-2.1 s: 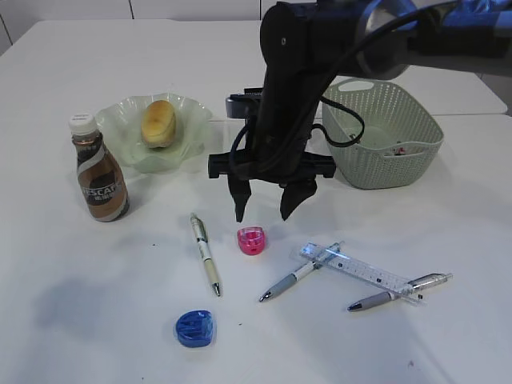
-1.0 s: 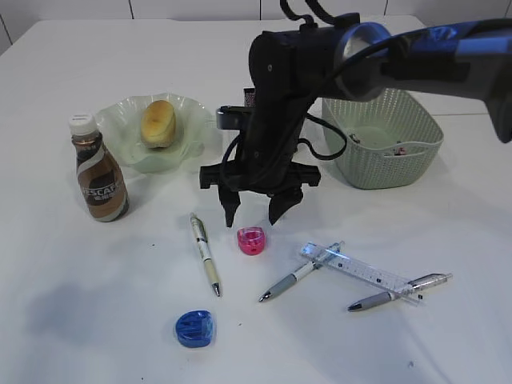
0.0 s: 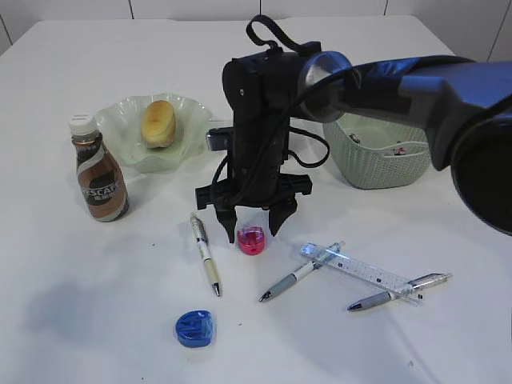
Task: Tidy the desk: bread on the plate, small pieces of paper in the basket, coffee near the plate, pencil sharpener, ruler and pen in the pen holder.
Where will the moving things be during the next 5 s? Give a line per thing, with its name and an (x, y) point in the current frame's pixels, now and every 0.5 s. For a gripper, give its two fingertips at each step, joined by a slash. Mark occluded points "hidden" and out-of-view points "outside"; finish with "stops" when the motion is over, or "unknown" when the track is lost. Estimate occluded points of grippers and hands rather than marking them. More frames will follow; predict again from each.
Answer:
pink pencil sharpener: (251, 241) (251, 241) (251, 241) (252, 241) (252, 241) (254, 241) (258, 241) (258, 235) (233, 156) (247, 103) (261, 67)
robot's right gripper: (231, 238)/(268, 232) (231, 240)/(268, 234) (232, 244)/(270, 238) (236, 247)/(273, 240) (236, 246)/(273, 239) (239, 245)/(269, 240) (243, 245)/(266, 240) (244, 241)/(267, 237) (219, 160)/(243, 158) (231, 86)/(255, 82) (246, 61)/(269, 55)

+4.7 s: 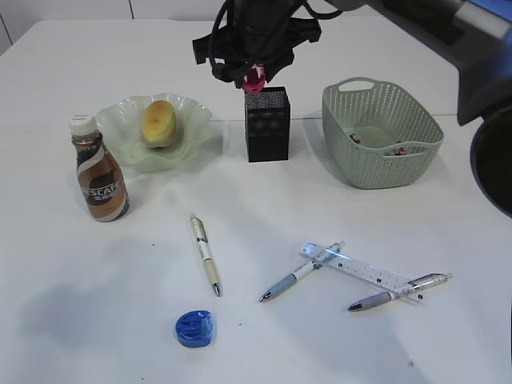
pink pencil sharpener: (254, 79) (267, 58) (274, 54) (266, 80) (266, 87) (267, 88) (267, 91) hidden hidden hidden hidden
robot's right gripper: (242, 82)/(266, 77) (248, 44)/(271, 37) (262, 53)/(284, 47) (251, 72)/(271, 66) (258, 87)/(276, 81) (258, 85)/(277, 79) (254, 87)/(275, 82) (253, 89)/(278, 83) (270, 64)/(298, 57) (293, 52)/(326, 45) (281, 35)/(317, 32)

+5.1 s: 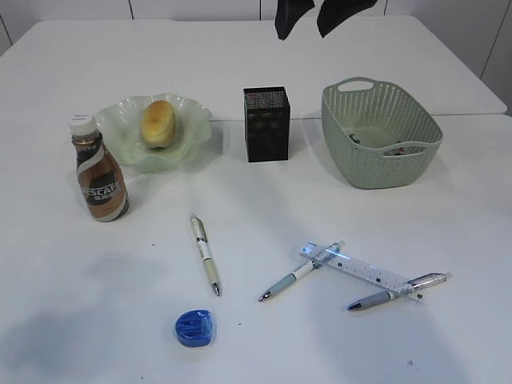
robot's right gripper: (281, 30)/(318, 28) (220, 110)/(263, 99) (220, 193)/(259, 173) (218, 201)/(259, 183) (206, 238)/(250, 226) (184, 293)/(229, 286) (181, 318)/(226, 313) (170, 306)/(220, 303) (160, 324)/(215, 322) (159, 320)/(212, 318) (161, 325)/(214, 323)

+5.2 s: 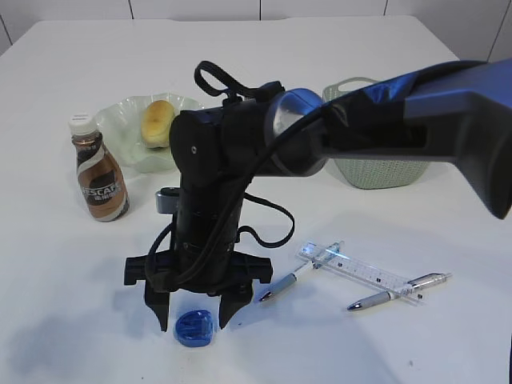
blue pencil sharpener: (194, 328) (194, 328) (194, 328) (199, 327) (206, 326) (209, 322) (216, 325) (220, 320) (188, 256) (178, 178) (206, 103)
robot's right gripper: (162, 327)/(215, 324) (164, 325)/(216, 322) (168, 336)/(219, 332) (174, 338)/(224, 331) (180, 336)/(223, 330) (189, 331)/(223, 325) (194, 333)/(228, 326) (201, 336)/(236, 327) (166, 262)/(201, 255) (151, 184)/(186, 179) (175, 105)/(208, 101)

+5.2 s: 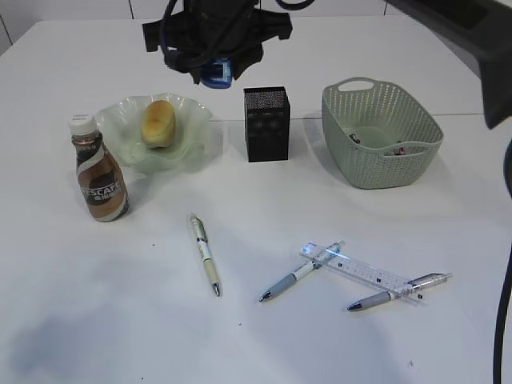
blue pencil sharpener: (217, 73) (259, 49) (281, 34) (271, 52) (279, 54) (275, 65) (272, 66) (270, 82) hidden hidden hidden
robot's right gripper: (189, 87)/(221, 83) (244, 54)/(274, 48) (264, 34)/(293, 34) (252, 60)/(277, 57) (263, 55)/(287, 51) (260, 71)/(283, 66) (256, 65)/(278, 57) (255, 86)/(275, 78) (253, 88)/(274, 81) (255, 91)/(276, 85) (254, 91)/(276, 86)

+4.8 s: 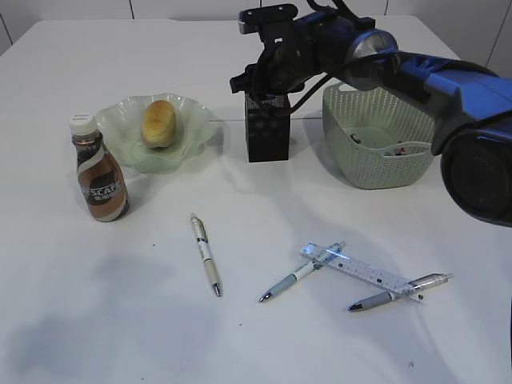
robot's right gripper: (254, 91)/(276, 86) (254, 93)/(276, 87) (253, 93)/(276, 87) (250, 89)/(274, 83) (248, 92)/(278, 86) (259, 91)/(290, 83) (285, 61)/(322, 53) (322, 51)/(364, 38) (329, 95)/(369, 79) (364, 187)/(395, 163) (356, 205)/(383, 179)

